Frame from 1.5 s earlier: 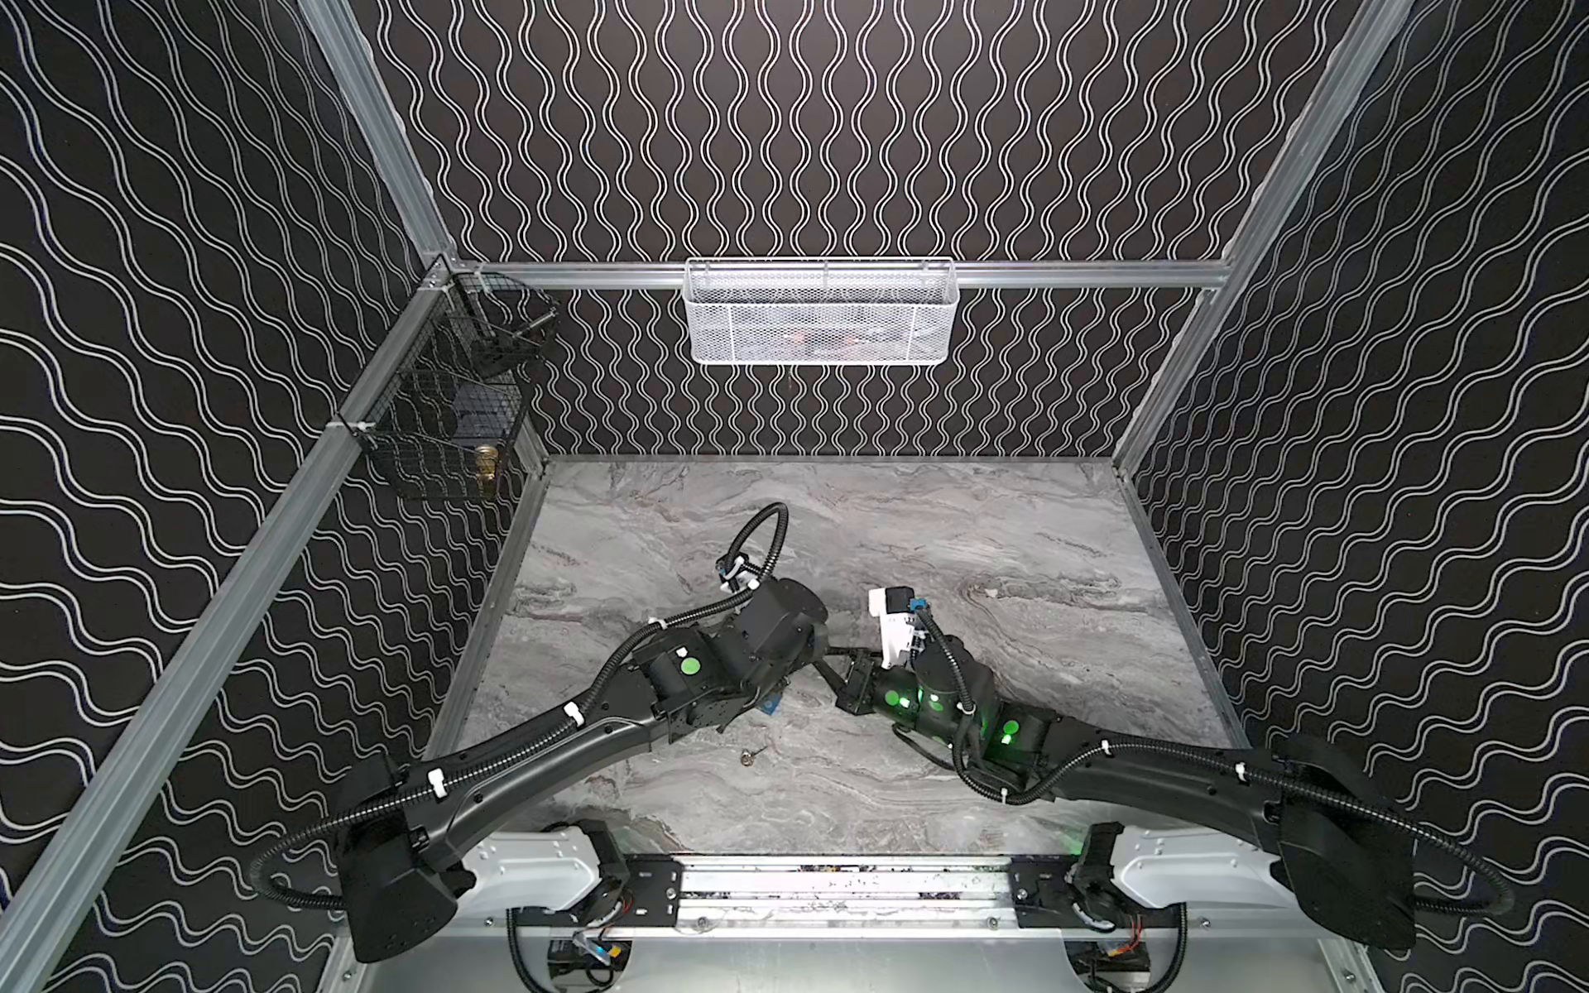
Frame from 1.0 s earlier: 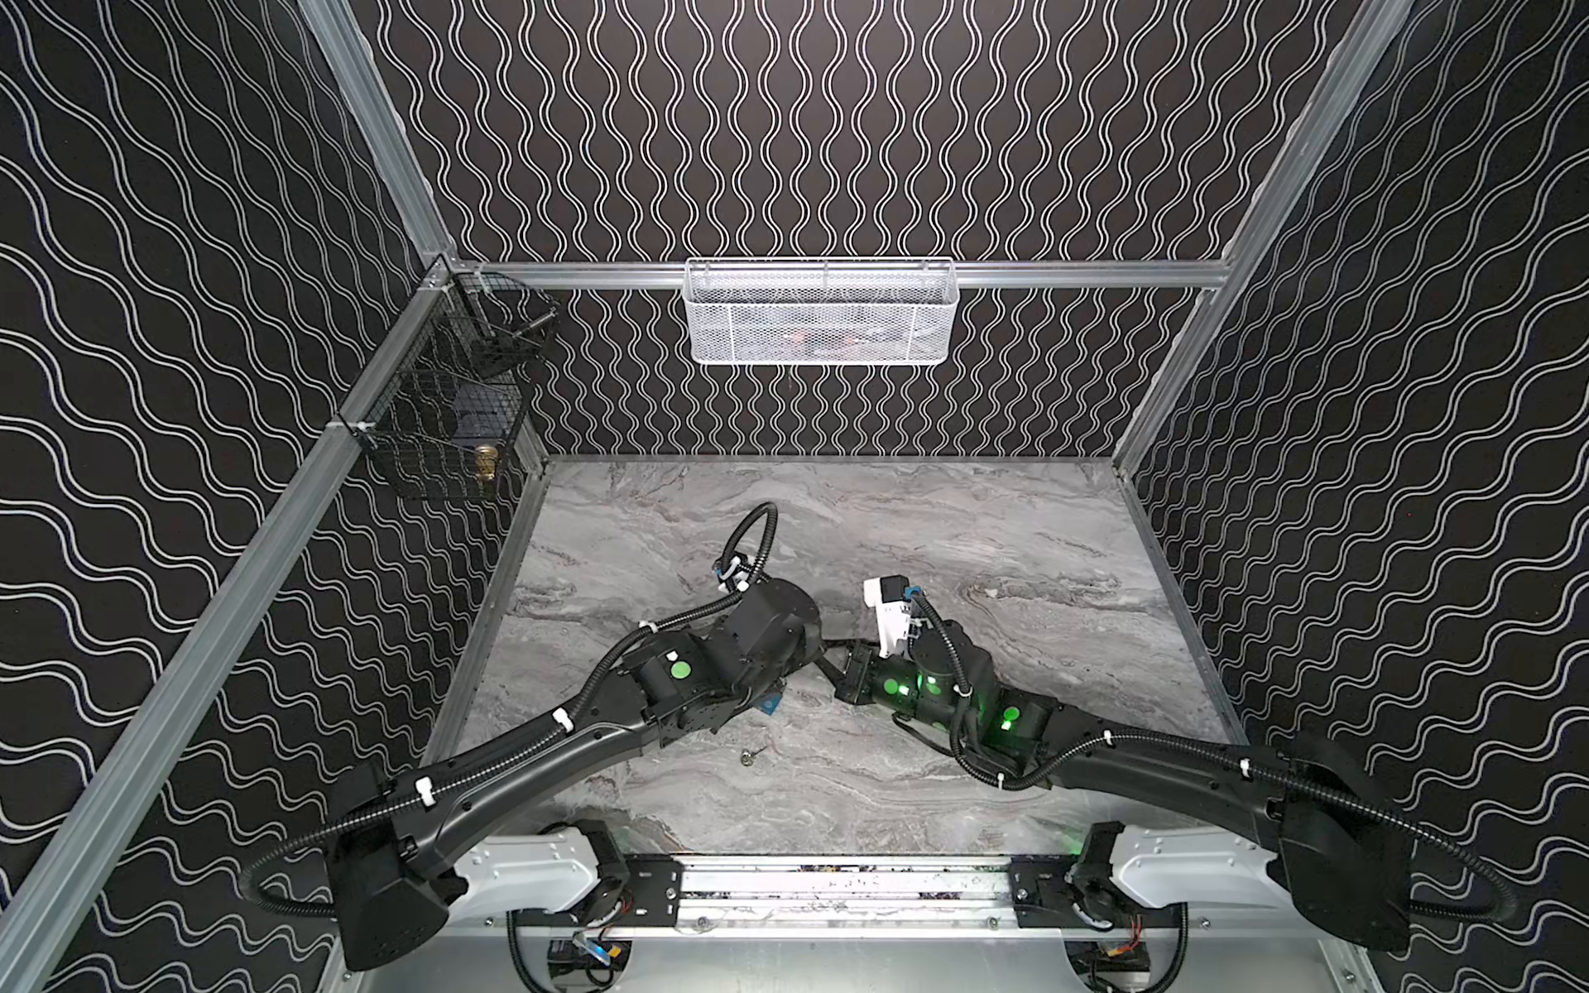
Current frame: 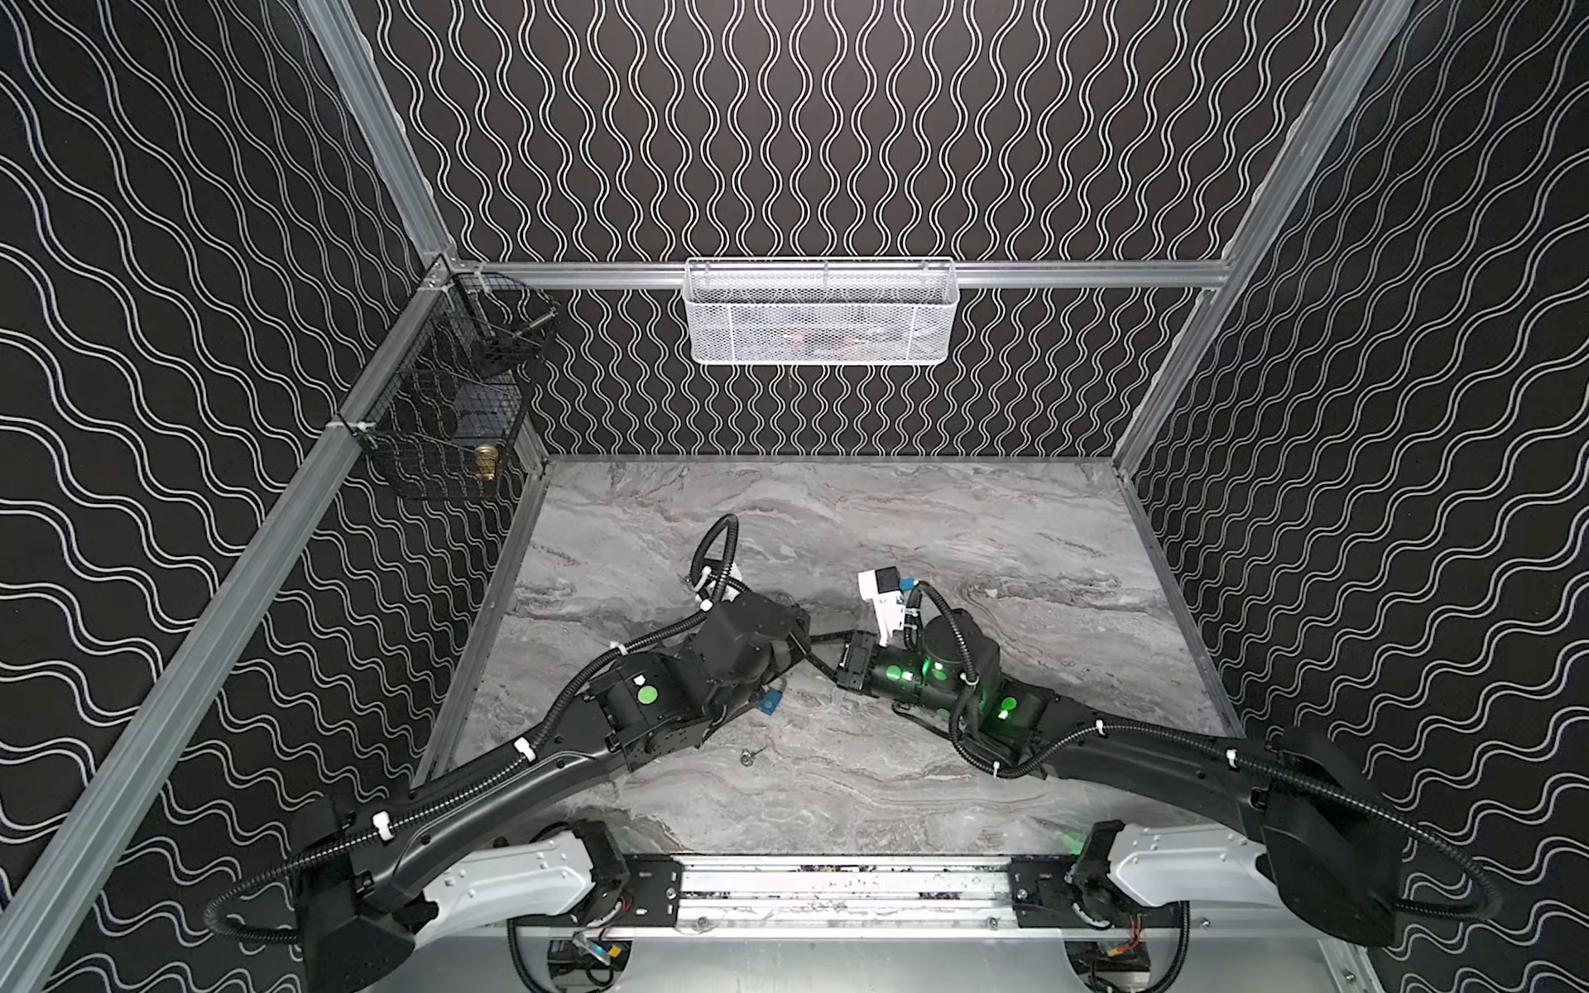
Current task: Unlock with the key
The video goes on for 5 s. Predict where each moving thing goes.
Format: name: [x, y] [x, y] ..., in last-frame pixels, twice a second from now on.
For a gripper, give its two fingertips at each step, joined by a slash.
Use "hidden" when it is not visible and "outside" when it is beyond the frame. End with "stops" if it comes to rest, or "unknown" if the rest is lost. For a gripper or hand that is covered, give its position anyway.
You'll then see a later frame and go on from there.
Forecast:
robot's right gripper: [798, 643]/[798, 643] [794, 636]/[794, 637] [800, 631]/[801, 631] [806, 625]/[814, 625] [828, 624]/[851, 619] [819, 612]/[856, 598] [796, 619]/[838, 602] [790, 613]/[835, 596] stops

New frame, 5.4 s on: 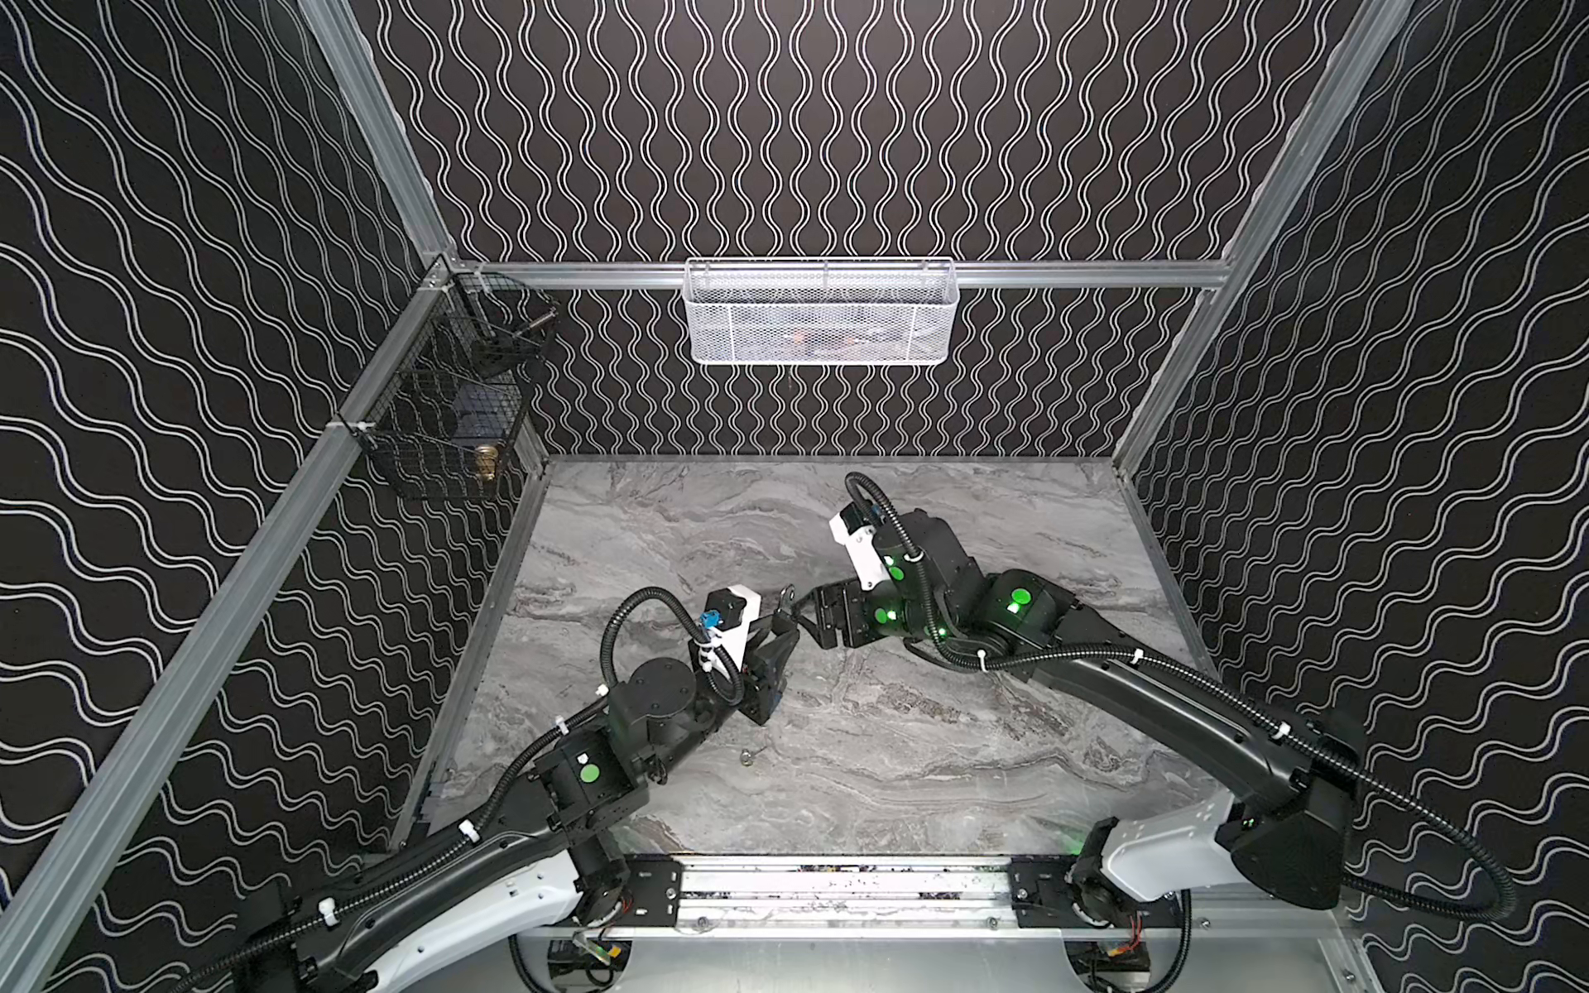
robot's left gripper: [777, 621]/[796, 632] [784, 624]/[802, 635] [785, 624]/[804, 635] [787, 624]/[805, 636] [788, 623]/[806, 634] [789, 611]/[808, 621] [764, 596]/[782, 599] [758, 617]/[775, 617] [758, 624]/[775, 624] [753, 621]/[784, 621] [736, 617]/[780, 614]
robot's right gripper: [796, 610]/[844, 593] [790, 598]/[841, 583] [790, 597]/[838, 584] [785, 597]/[831, 584] [785, 599]/[829, 586] [811, 589]/[855, 578] [879, 618]/[925, 621] [886, 621]/[932, 627] [881, 622]/[926, 627] [876, 617]/[921, 621] [865, 617]/[910, 619]

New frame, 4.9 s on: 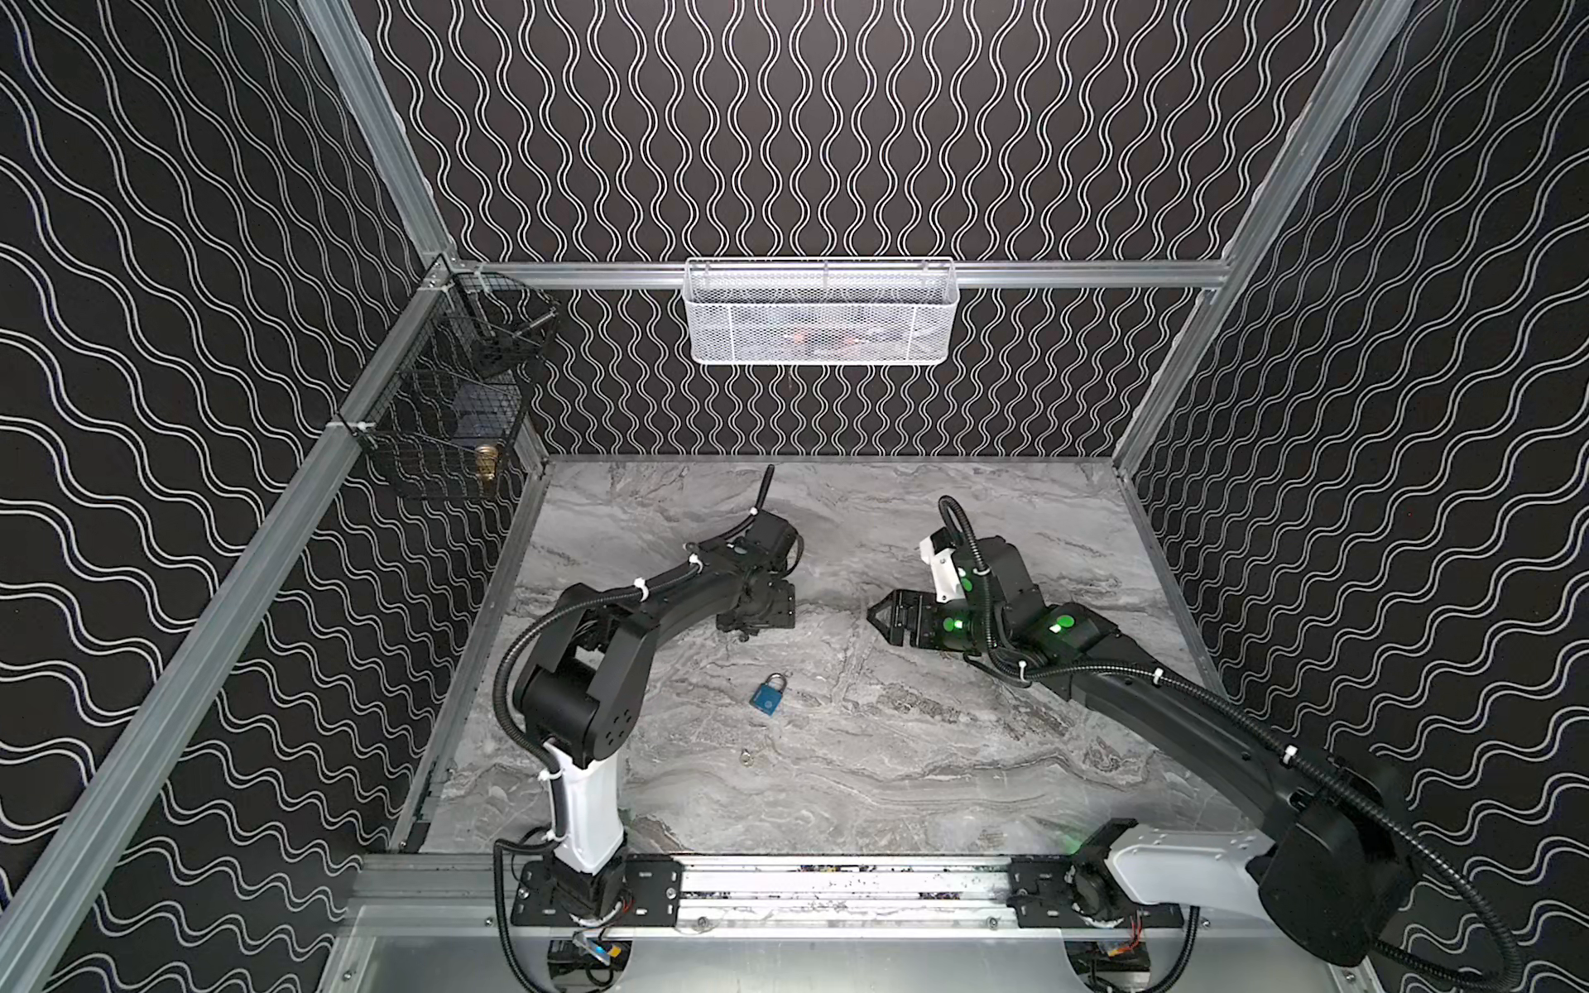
small silver key: [750, 755] [750, 755] [750, 755] hidden hidden hidden hidden hidden hidden [842, 631] [847, 628]
robot's left gripper: [740, 617]/[783, 615] [720, 618]/[764, 610] [675, 649]/[725, 636] [643, 676]/[694, 659] [628, 687]/[680, 666] [625, 688]/[677, 667] [624, 691]/[676, 670] [630, 687]/[681, 666] [655, 641]/[702, 628] [711, 614]/[748, 619] [801, 625]/[831, 652]
robot's right gripper: [869, 615]/[914, 618] [829, 651]/[877, 648] [768, 718]/[818, 706] [742, 744]/[772, 730] [738, 751]/[757, 742] [740, 755]/[752, 749] [745, 753]/[747, 752] [753, 736]/[753, 736] [795, 664]/[796, 663] [835, 629]/[836, 629] [857, 624]/[858, 624]

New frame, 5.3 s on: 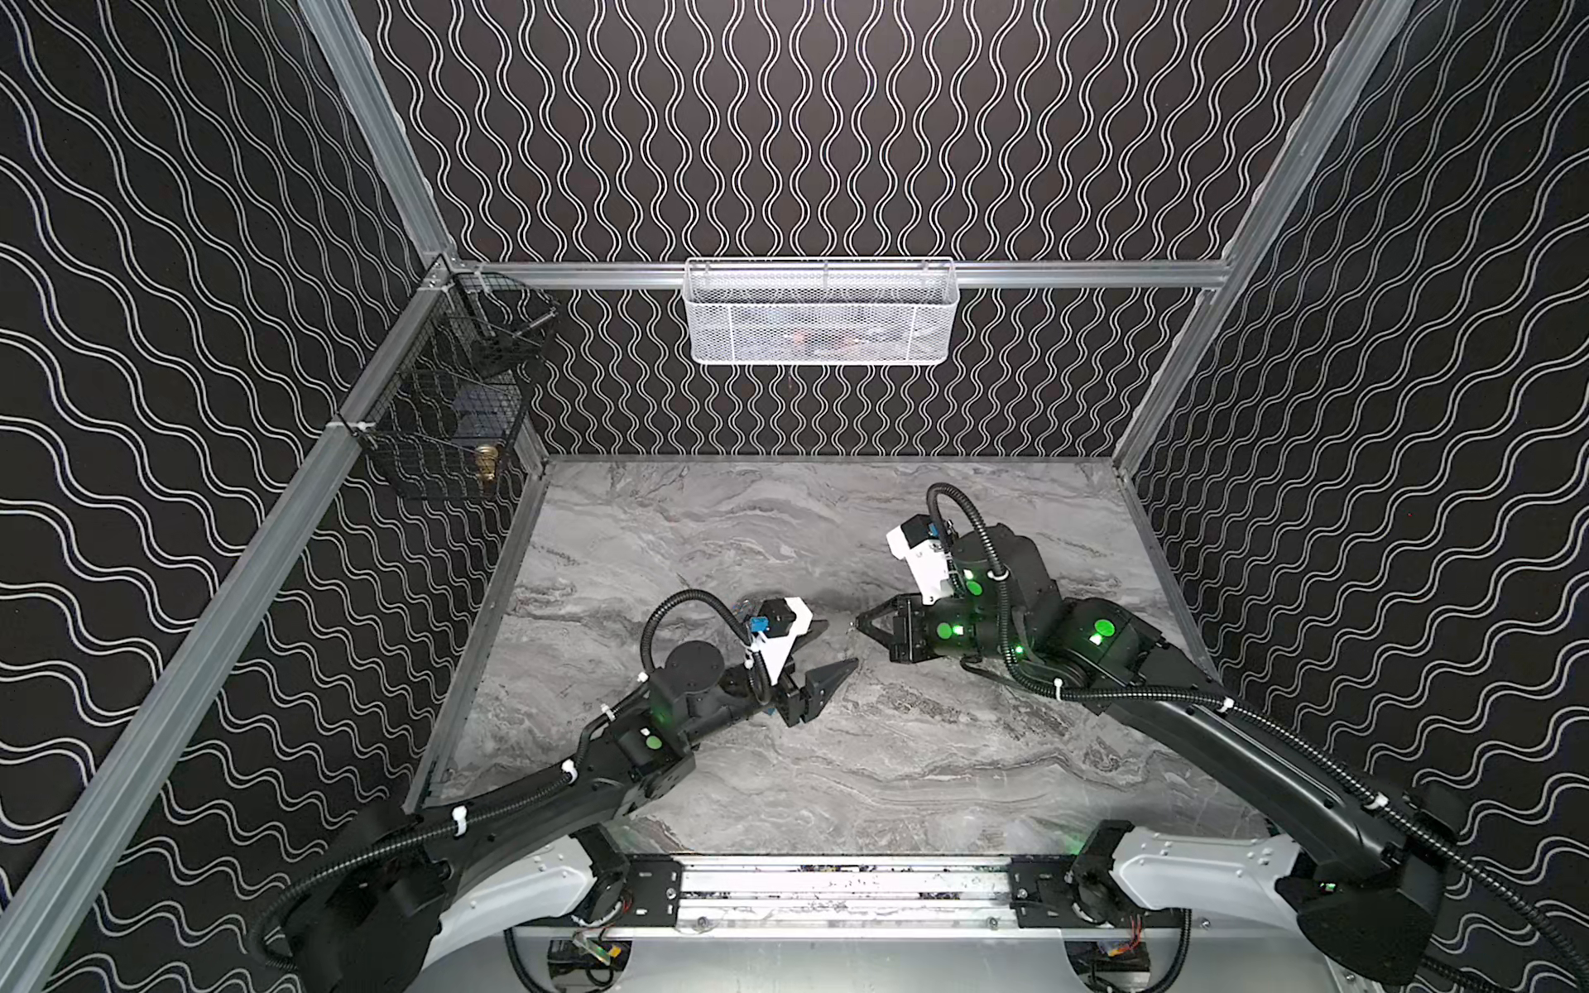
small silver key: [854, 626] [849, 624] [848, 623] [851, 624] [856, 625] [858, 625] [856, 622] [855, 616] [859, 606] [857, 586] [844, 581]
robot's left gripper: [828, 626]/[855, 660] [845, 618]/[863, 640] [850, 628]/[856, 635] [854, 630]/[854, 631] [863, 636]/[863, 637] [871, 637]/[871, 638] [871, 634]/[871, 635] [871, 631]/[872, 632] [846, 609]/[866, 641] [793, 588]/[821, 595] [806, 575]/[818, 562]
robot's right gripper: [858, 622]/[858, 622] [852, 623]/[853, 623] [850, 615]/[851, 615] [853, 615]/[855, 614] [858, 614]/[874, 606] [849, 633]/[860, 617] [851, 627]/[856, 620] [859, 618]/[859, 618] [867, 603]/[867, 602] [866, 582]/[867, 582] [851, 574]/[851, 574]

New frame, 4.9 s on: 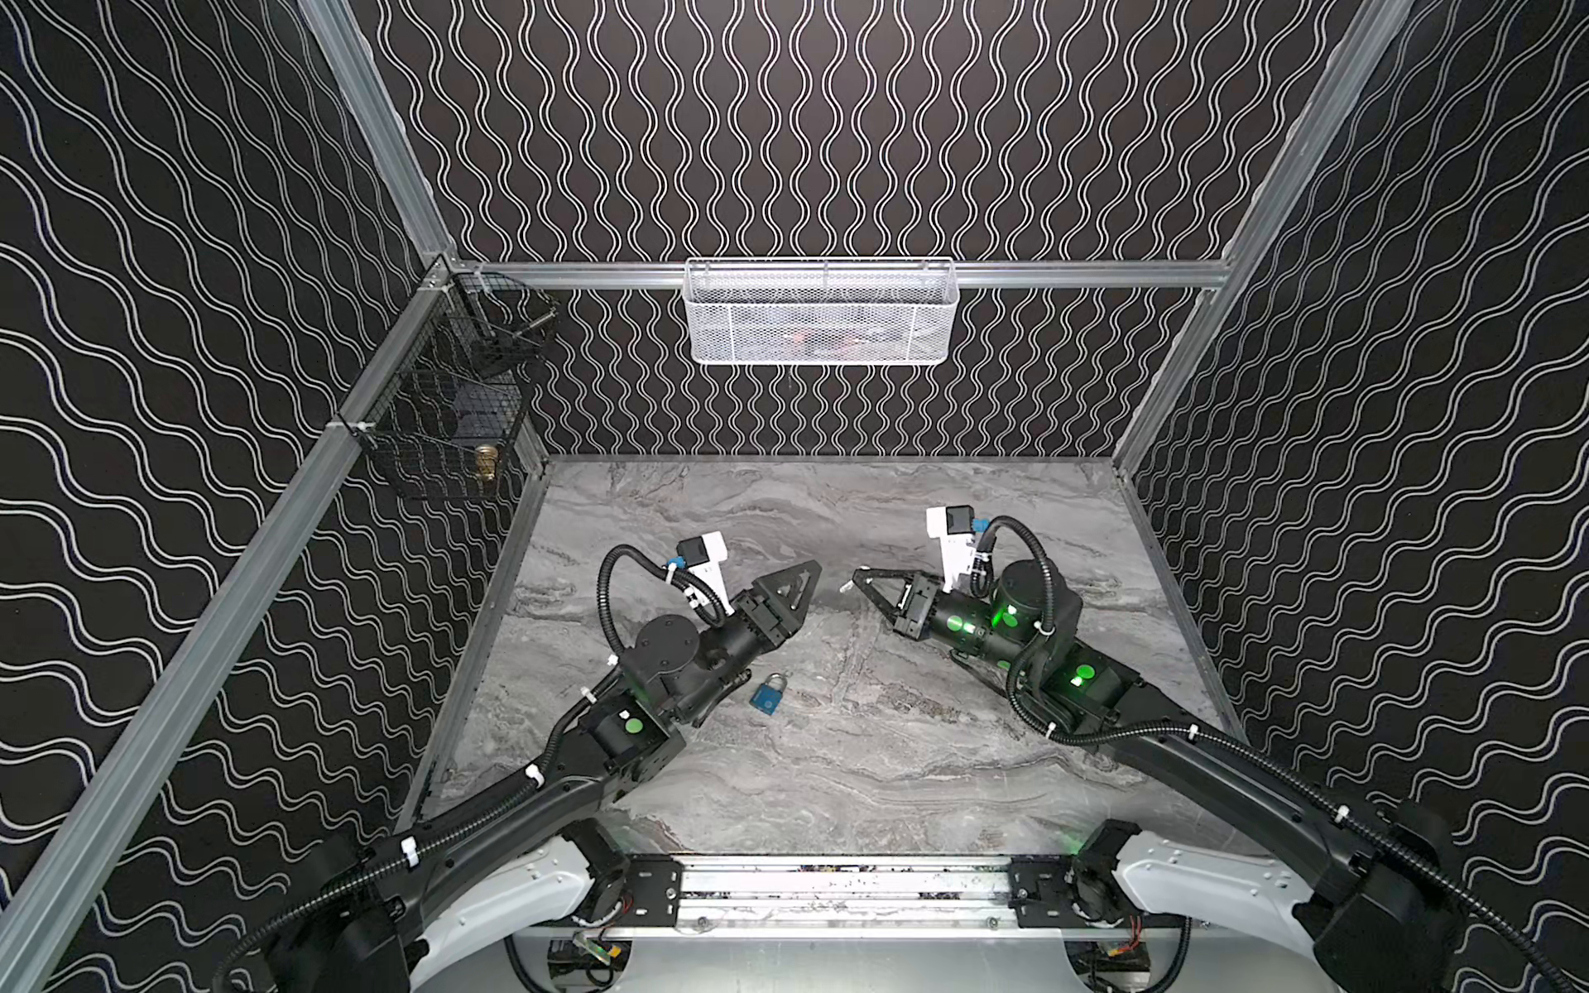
small silver key: [847, 583] [836, 575] [829, 571] [827, 568] [824, 566] [818, 568] [817, 578] [823, 588] [829, 593] stops
robot's left gripper: [800, 577]/[816, 565] [817, 568]/[823, 560] [817, 564]/[820, 559] [817, 567]/[821, 561] [822, 559]/[822, 558] [816, 564]/[816, 564] [807, 561]/[807, 561] [824, 582]/[824, 582] stops
robot's right gripper: [856, 575]/[856, 575] [842, 568]/[842, 568] [835, 567]/[836, 567] [834, 566]/[834, 566] [831, 565]/[831, 565] [832, 563]/[840, 565] [849, 580]/[865, 574] [839, 603]/[846, 594] [833, 608]/[834, 603] stops

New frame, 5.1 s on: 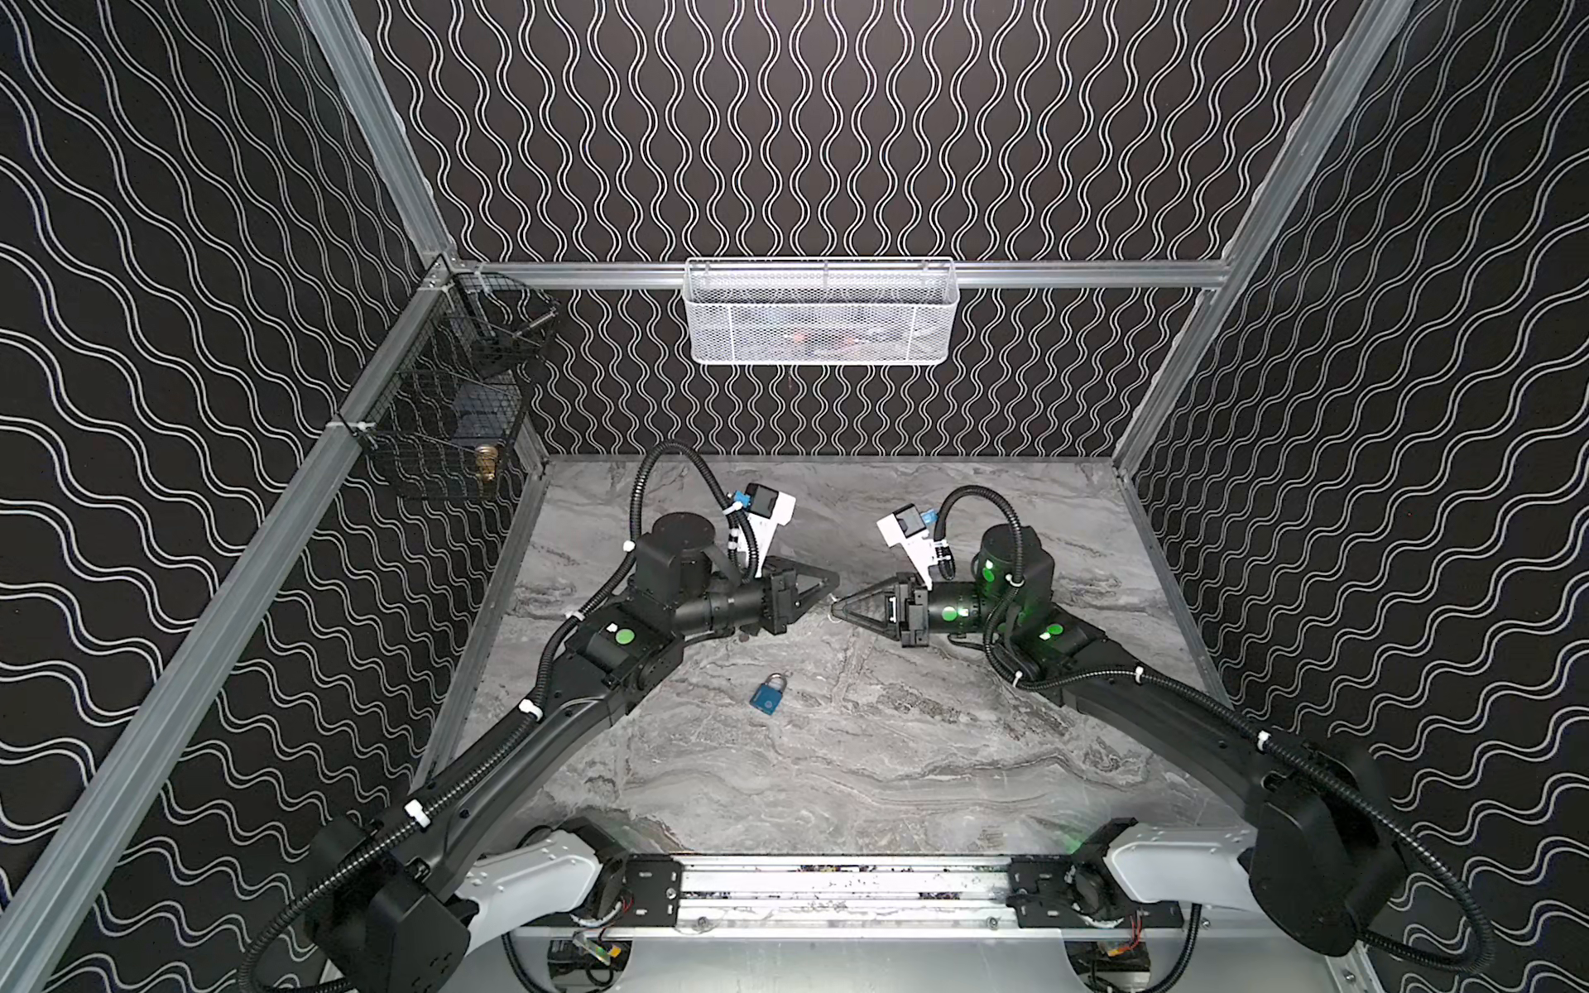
small silver key: [827, 601] [849, 606] [867, 659] [869, 683] [869, 684] [869, 692] [866, 700] [864, 701] [862, 702] stops
robot's left gripper: [834, 576]/[834, 576] [780, 575]/[814, 578] [744, 658]/[788, 657] [753, 682]/[797, 685] [755, 695]/[798, 699] [758, 706]/[795, 707] [764, 706]/[794, 705] [765, 709]/[792, 708] [764, 707]/[792, 706] [768, 699]/[791, 698] [767, 689]/[791, 686]
robot's right gripper: [833, 609]/[833, 609] [855, 620]/[855, 620] [872, 679]/[873, 679] [873, 690]/[873, 690] [875, 692]/[876, 693] [874, 701]/[874, 702] [870, 709]/[871, 709] [868, 710]/[868, 710] [865, 710]/[866, 710] stops

